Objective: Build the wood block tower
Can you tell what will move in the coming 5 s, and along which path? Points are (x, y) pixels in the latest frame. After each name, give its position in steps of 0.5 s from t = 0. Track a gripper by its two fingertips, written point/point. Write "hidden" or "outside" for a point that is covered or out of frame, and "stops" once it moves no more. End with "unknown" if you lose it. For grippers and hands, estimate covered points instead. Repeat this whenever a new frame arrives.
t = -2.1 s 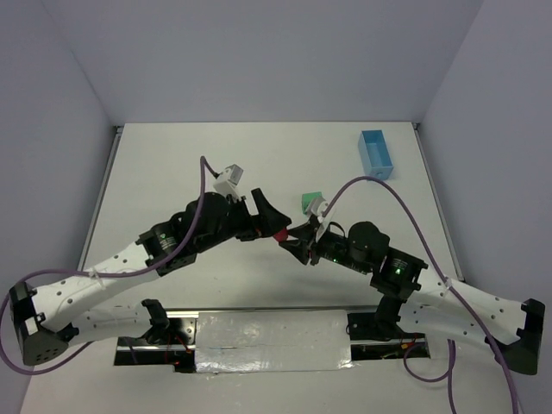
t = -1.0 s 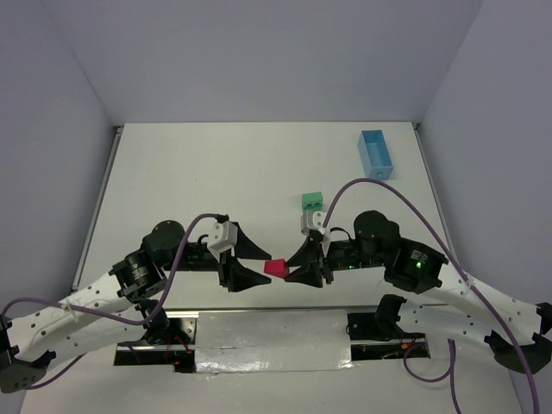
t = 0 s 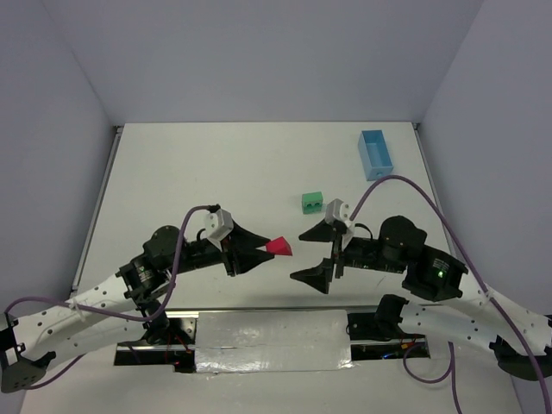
red roof-shaped wood block: (279, 247) (275, 235) (276, 235) (277, 241) (279, 251) (280, 256) (280, 254) (281, 257) (281, 262) stops
robot's left gripper: (270, 243)/(273, 254) (266, 231)/(271, 241) (268, 233)/(272, 243) (268, 239)/(271, 250) (270, 244)/(272, 256) (272, 250)/(272, 263) (275, 237)/(277, 272) (270, 234)/(276, 268) (277, 248)/(280, 279) (279, 245)/(282, 274) (281, 254)/(282, 267)
robot's right gripper: (289, 271)/(297, 236) (269, 217)/(298, 209) (269, 236)/(290, 219) (282, 223)/(303, 198) (291, 272)/(294, 237) (287, 263)/(287, 247) (288, 263)/(287, 250) (288, 264)/(288, 251) (289, 269)/(288, 257) stops

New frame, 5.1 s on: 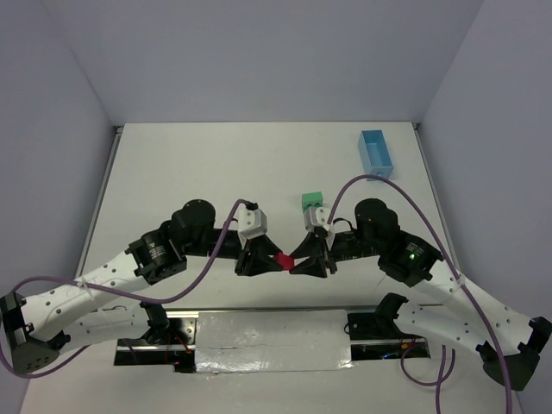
red roof-shaped wood block: (282, 262) (294, 214) (312, 188) (309, 191) (300, 206) (301, 216) (305, 216) (308, 213) (312, 199) (317, 172) (314, 182)
robot's left gripper: (281, 253)/(282, 266) (292, 203)/(298, 214) (310, 188)/(315, 197) (309, 178)/(313, 186) (297, 202)/(300, 215) (299, 211)/(300, 225) (303, 211)/(304, 224) (307, 207)/(308, 221) (309, 199)/(311, 211) (316, 167)/(319, 176) (310, 179)/(313, 187)
robot's right gripper: (289, 270)/(288, 258) (325, 219)/(351, 202) (340, 213)/(370, 207) (336, 218)/(366, 213) (309, 214)/(323, 224) (297, 210)/(304, 217) (295, 211)/(300, 213) (298, 208)/(307, 210) (321, 199)/(344, 205) (351, 193)/(378, 201) (352, 201)/(379, 207)

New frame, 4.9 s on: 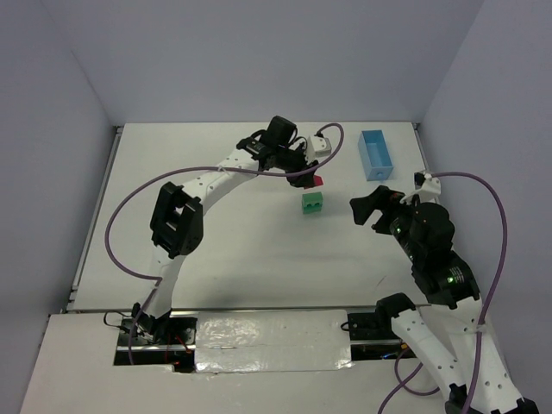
red roof-shaped wood block: (314, 181) (312, 186) (314, 191) (312, 192) (313, 191) (314, 191) (313, 192) stops
robot's left gripper: (311, 177)/(314, 186) (309, 182)/(311, 190) (313, 187)/(315, 195) (310, 187)/(313, 196) (312, 185)/(314, 194) (312, 186)/(315, 195) (312, 187)/(315, 196) (312, 188)/(315, 197) (312, 188)/(315, 198) (311, 190)/(314, 200) (311, 182)/(317, 205)
robot's right gripper: (352, 199)/(380, 205) (349, 205)/(376, 210) (348, 208)/(375, 213) (347, 209)/(375, 213) (346, 208)/(373, 212) (345, 210)/(371, 213) stops

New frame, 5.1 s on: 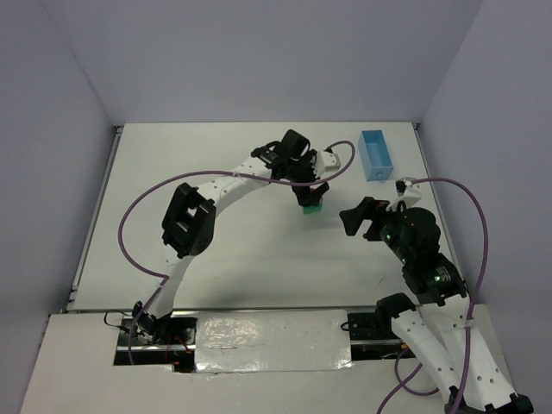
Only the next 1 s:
robot's left gripper: (310, 182)/(317, 204) (241, 143)/(269, 157) (128, 202)/(164, 194)
robot's right gripper: (342, 212)/(368, 213) (353, 211)/(381, 213) (370, 213)/(400, 216)

